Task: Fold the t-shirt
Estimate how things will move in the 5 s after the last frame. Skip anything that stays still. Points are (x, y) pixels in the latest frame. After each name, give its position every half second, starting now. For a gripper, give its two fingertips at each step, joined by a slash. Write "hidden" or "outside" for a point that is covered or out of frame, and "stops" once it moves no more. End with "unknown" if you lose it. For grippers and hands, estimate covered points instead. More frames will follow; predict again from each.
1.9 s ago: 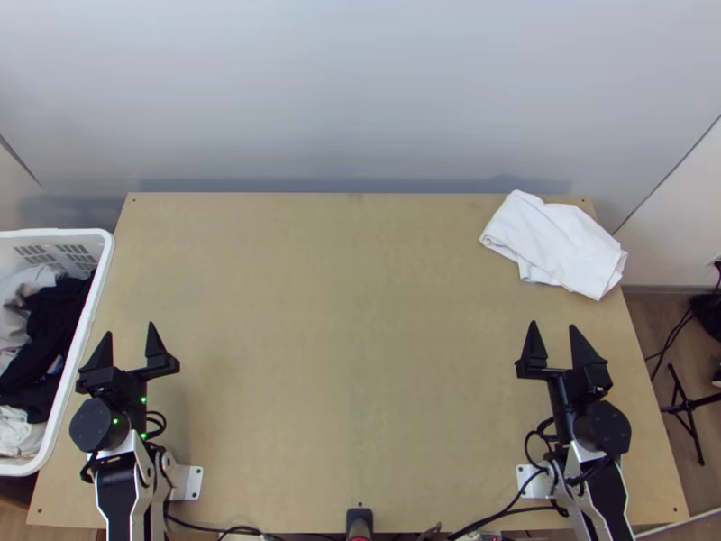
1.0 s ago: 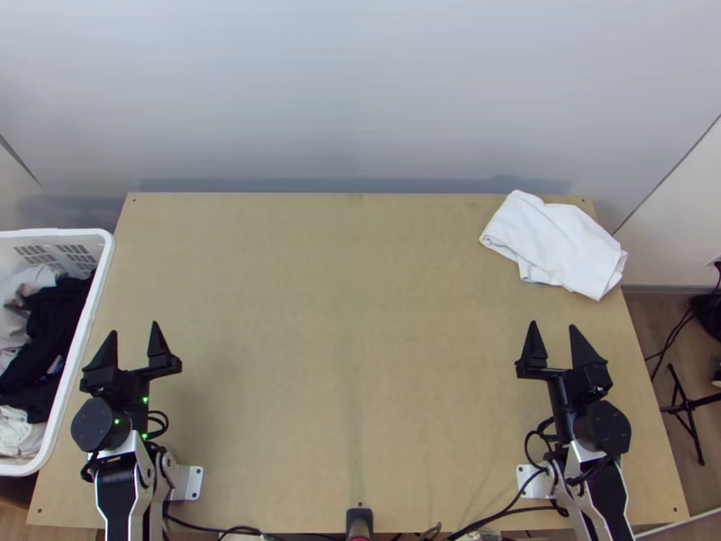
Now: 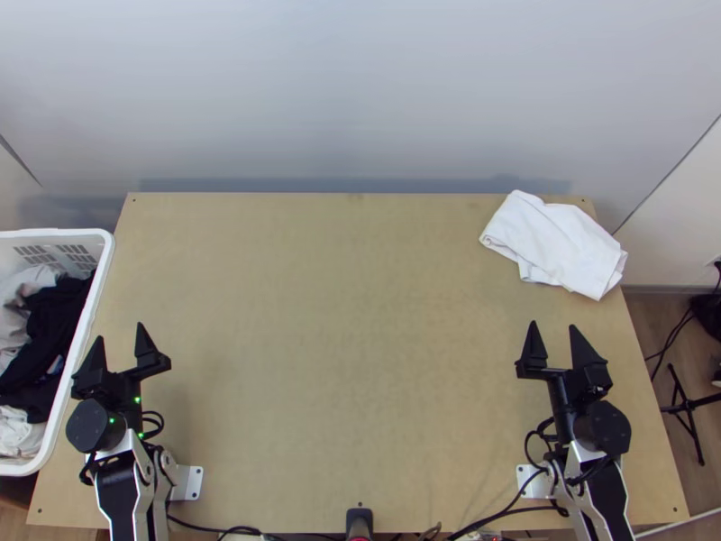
black printed t-shirt: (47, 338) (47, 338) (47, 338) (47, 338) (46, 337) (39, 332) (36, 302) (34, 276) (39, 255) (102, 226) (190, 257)
robot's left gripper: (111, 340)/(151, 327) (86, 333)/(130, 318) outside/(20, 270) outside/(15, 317) (13, 367)/(37, 337) outside outside outside outside (38, 85)/(38, 85) (274, 224)/(274, 224)

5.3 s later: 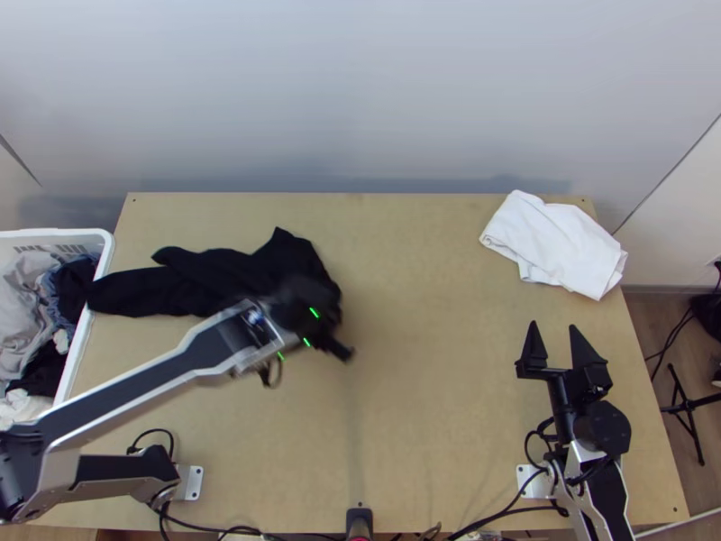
black printed t-shirt: (234, 287) (282, 318) (312, 337) stops
robot's left gripper: (340, 319)/(340, 319) (391, 401)/(391, 401) (417, 389)/(439, 420) (370, 288)/(407, 317) (242, 241)/(284, 252) (152, 268)/(196, 267) (126, 294)/(170, 288) (130, 300)/(172, 294) (139, 307)/(180, 303) (147, 300)/(188, 296) (147, 294)/(189, 290)
robot's right gripper: (528, 321)/(570, 325) (528, 321)/(570, 325) (528, 321)/(570, 325) (528, 321)/(570, 325) (528, 321)/(570, 325) (514, 325)/(554, 324) (487, 339)/(522, 330) (461, 341)/(498, 327) (421, 352)/(455, 372) (402, 397)/(432, 407) (406, 362)/(407, 362)

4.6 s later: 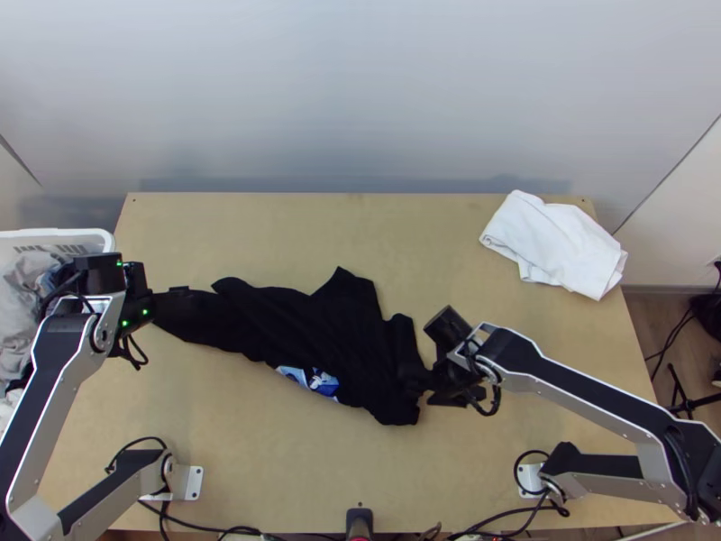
black printed t-shirt: (313, 337) (312, 335) (320, 308) (371, 269) (368, 274) (369, 274) (376, 269) (386, 260) (374, 281) (358, 311) (357, 328)
robot's left gripper: (147, 298)/(189, 295) (147, 293)/(189, 290) (147, 293)/(188, 289) (147, 294)/(189, 290) (155, 293)/(197, 292) (198, 306)/(237, 312) (227, 317)/(262, 327) (248, 313)/(248, 313) (174, 212)/(174, 212) (53, 185)/(53, 185) (177, 287)/(177, 287)
robot's right gripper: (402, 396)/(426, 403) (401, 342)/(402, 342) (423, 217)/(423, 217) (477, 149)/(477, 149) (471, 158)/(471, 158) (475, 160)/(475, 160) (474, 157)/(474, 157) (485, 150)/(485, 150) (513, 156)/(513, 156) (614, 192)/(614, 192) (496, 243)/(496, 243)

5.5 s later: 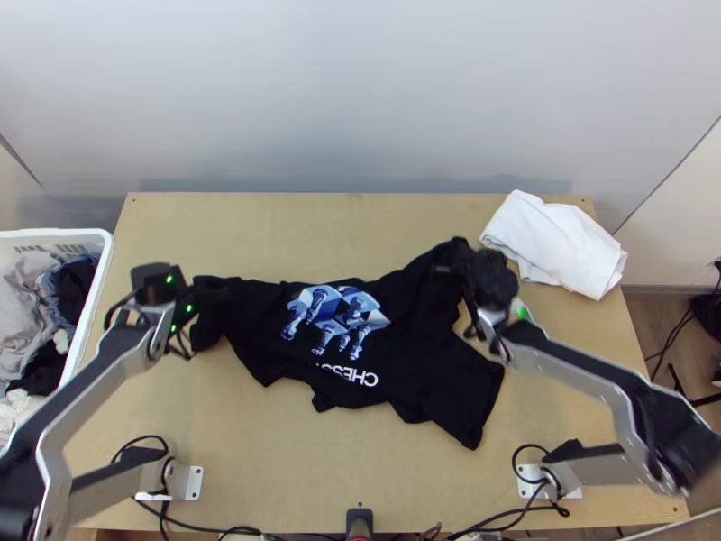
black printed t-shirt: (365, 337) (359, 329) (355, 326) (355, 326) (355, 327) (355, 327) (355, 327) (356, 326) (357, 326) (359, 325) (377, 330)
robot's left gripper: (210, 285)/(210, 285) (198, 251)/(222, 243) (175, 245)/(210, 234) (167, 255)/(204, 246) (147, 262)/(184, 249) (140, 265)/(178, 252) (138, 264)/(176, 251) (137, 263)/(175, 250) (135, 262)/(173, 249) stops
robot's right gripper: (457, 240)/(457, 240) (443, 194)/(473, 200) (405, 271)/(445, 263) (359, 345)/(392, 320) (312, 372)/(326, 349) (271, 370)/(286, 338) (268, 374)/(283, 344) (270, 371)/(285, 350) (286, 358)/(287, 357) (333, 361)/(334, 360) (410, 339)/(411, 339)

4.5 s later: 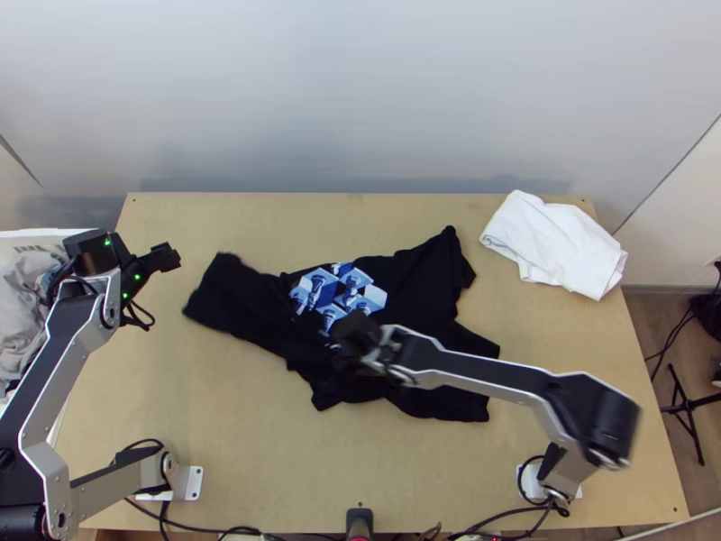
black printed t-shirt: (359, 325) (377, 330) (381, 331) (381, 331) (381, 331) (381, 331) (381, 331) (381, 330) (390, 324) (398, 319) (407, 317)
robot's left gripper: (133, 262)/(171, 248) (133, 259)/(170, 246) (135, 255)/(172, 242) (136, 257)/(173, 243) (132, 261)/(169, 246) (133, 261)/(169, 247) (136, 258)/(172, 244) (137, 259)/(173, 245) (151, 254)/(188, 242) (192, 236)/(230, 231) (280, 252)/(314, 258)
robot's right gripper: (333, 361)/(334, 360) (410, 339)/(411, 339) (398, 322)/(416, 310) (365, 358)/(372, 330) (348, 366)/(347, 344) (348, 361)/(347, 342) (342, 358)/(342, 340) (334, 340)/(334, 338) (333, 242)/(333, 242) (405, 218)/(405, 218) (461, 221)/(462, 221)

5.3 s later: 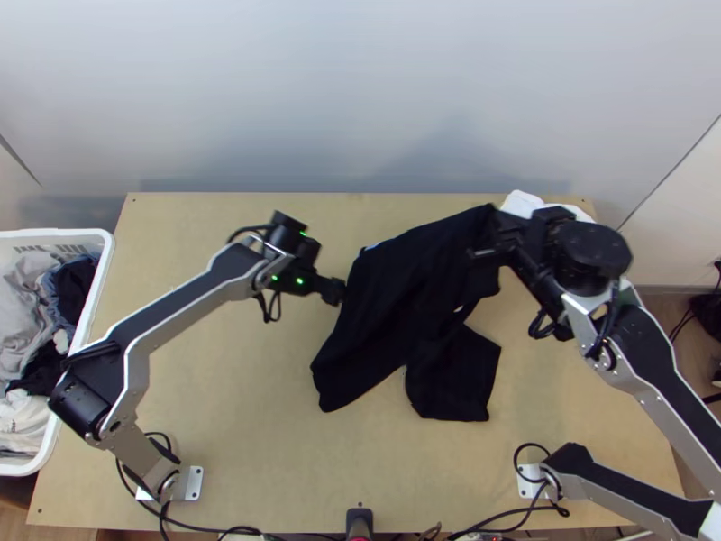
black printed t-shirt: (417, 312) (430, 302) (433, 299) (433, 284) (427, 255) (420, 227) (407, 202) (386, 184) (377, 153) (371, 220) (364, 287)
robot's left gripper: (319, 287)/(349, 298) (344, 322)/(372, 336) (343, 368)/(367, 393) (330, 373)/(351, 404) (349, 342)/(349, 342) (296, 209)/(296, 209) (203, 116)/(203, 116) (154, 80)/(154, 80) (105, 22)/(105, 22) outside outside
robot's right gripper: (487, 208)/(488, 208) (513, 199)/(514, 199) (519, 194)/(520, 194) (533, 175)/(533, 175) (539, 167)/(540, 167) (551, 157)/(552, 157) (584, 125)/(585, 125) (619, 111)/(619, 111) (673, 90)/(674, 90) outside outside

